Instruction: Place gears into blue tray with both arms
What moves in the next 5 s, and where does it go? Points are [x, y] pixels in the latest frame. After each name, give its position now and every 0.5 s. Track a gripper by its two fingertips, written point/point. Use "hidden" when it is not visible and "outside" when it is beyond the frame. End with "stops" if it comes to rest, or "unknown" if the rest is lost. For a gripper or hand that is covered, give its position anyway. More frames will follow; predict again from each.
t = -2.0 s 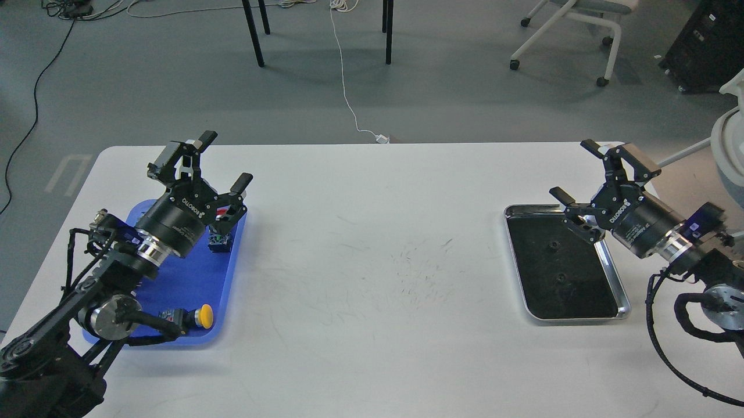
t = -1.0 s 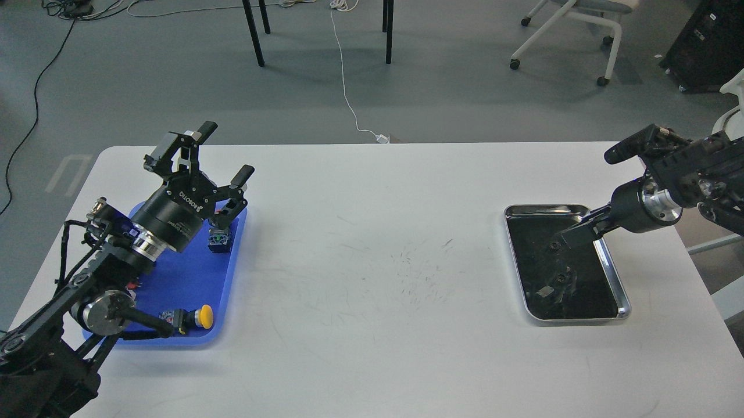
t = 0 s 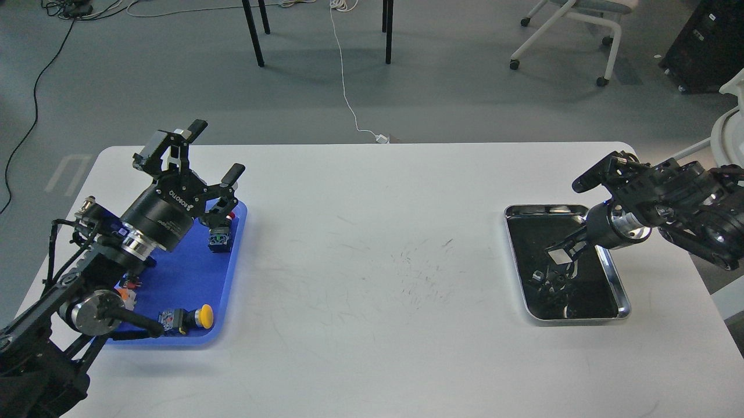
small black gear: [553, 245] [553, 245] [553, 245] [553, 230] [525, 213] [400, 243] [385, 270] [386, 275] stops
robot's left gripper: [202, 125]/[239, 165] [196, 122]/[234, 162] [192, 120]/[230, 160] [192, 120]/[230, 160] [192, 114]/[231, 155] [192, 112]/[232, 153] [191, 114]/[230, 155] [190, 113]/[229, 154] [187, 113]/[226, 154] [190, 99]/[227, 142] [333, 155]/[326, 170]
robot's right gripper: [550, 253]/[572, 235] [546, 255]/[566, 239] [549, 253]/[559, 245] [551, 252]/[557, 248] [529, 201]/[535, 196] [393, 247]/[398, 240] [384, 271]/[389, 265] [386, 282]/[392, 273] [379, 288]/[398, 265] [373, 203]/[404, 201] [552, 125]/[527, 168]

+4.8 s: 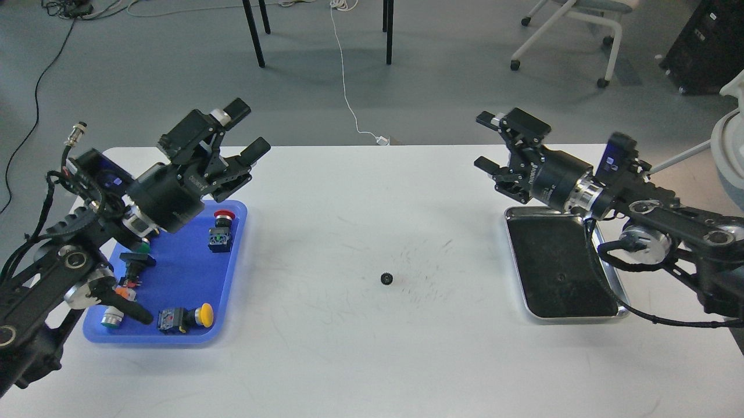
small black gear: [386, 279] [386, 279] [386, 279] [386, 279] [388, 277] [306, 226] [223, 253] [170, 277] [169, 284] stops
robot's left gripper: [246, 105]/[266, 141] [405, 263]/[381, 228] [405, 282]/[390, 252] [398, 289]/[389, 270] [391, 279]/[389, 275] [318, 224]/[316, 220] [200, 263]/[197, 258] [171, 277]/[166, 271] [178, 288]/[170, 277] [187, 283]/[166, 254] [259, 112]/[250, 137]
robot's right gripper: [480, 118]/[476, 159] [615, 147]/[576, 185] [624, 146]/[585, 185] [624, 146]/[585, 185] [624, 146]/[585, 185] [622, 144]/[582, 183] [617, 145]/[577, 184] [615, 145]/[575, 184] [615, 145]/[575, 184] [618, 144]/[578, 183] [598, 126]/[577, 169]

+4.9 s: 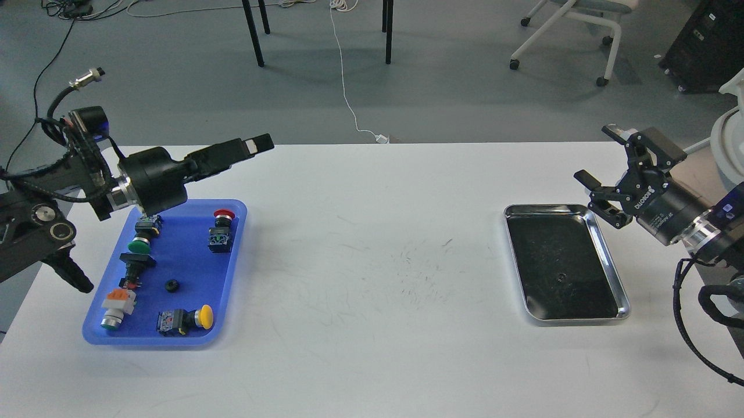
small black gear: [561, 278] [561, 278] [561, 278] hidden hidden hidden [556, 262] [464, 223] [401, 255] [387, 276] [387, 276]
robot's left gripper: [267, 149]/[246, 156] [197, 74]/[232, 116] [196, 79]/[233, 121] [194, 75]/[232, 117] [191, 72]/[230, 114] [190, 71]/[228, 113] [189, 67]/[228, 110] [187, 65]/[226, 108] [167, 61]/[208, 104] [166, 61]/[207, 104] [182, 70]/[217, 113]
robot's right gripper: [609, 127]/[579, 170] [553, 202]/[582, 209] [560, 264]/[588, 237] [562, 287]/[584, 265] [548, 289]/[566, 270] [557, 284]/[562, 278] [554, 263]/[558, 258] [462, 222]/[467, 217] [391, 273]/[395, 267] [382, 286]/[398, 266] [386, 220]/[418, 208]

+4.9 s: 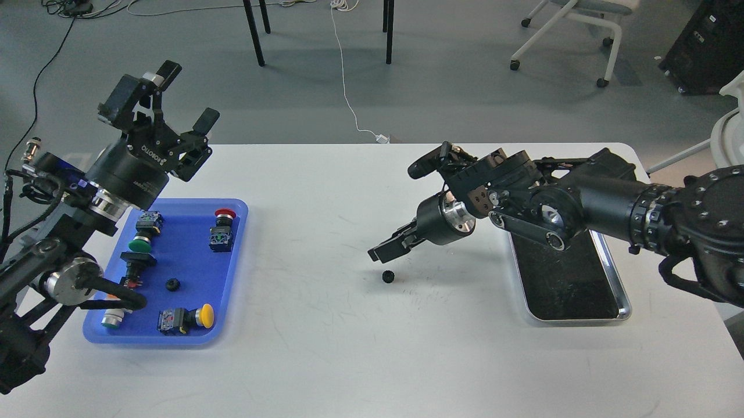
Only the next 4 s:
small black gear: [387, 276] [387, 276] [387, 276] [387, 275] [386, 267] [385, 258] [311, 241] [232, 249] [184, 256]
robot's left gripper: [175, 68]/[213, 111] [282, 137]/[279, 159] [373, 274]/[353, 237] [400, 286]/[390, 257] [393, 289]/[388, 276] [390, 268]/[389, 263] [262, 235]/[260, 230] [194, 259]/[189, 254] [193, 265]/[172, 245]
robot's right gripper: [377, 247]/[407, 228] [493, 127]/[494, 165] [610, 162]/[578, 201] [612, 162]/[579, 201] [612, 162]/[580, 201] [611, 160]/[579, 199] [604, 161]/[572, 200] stops

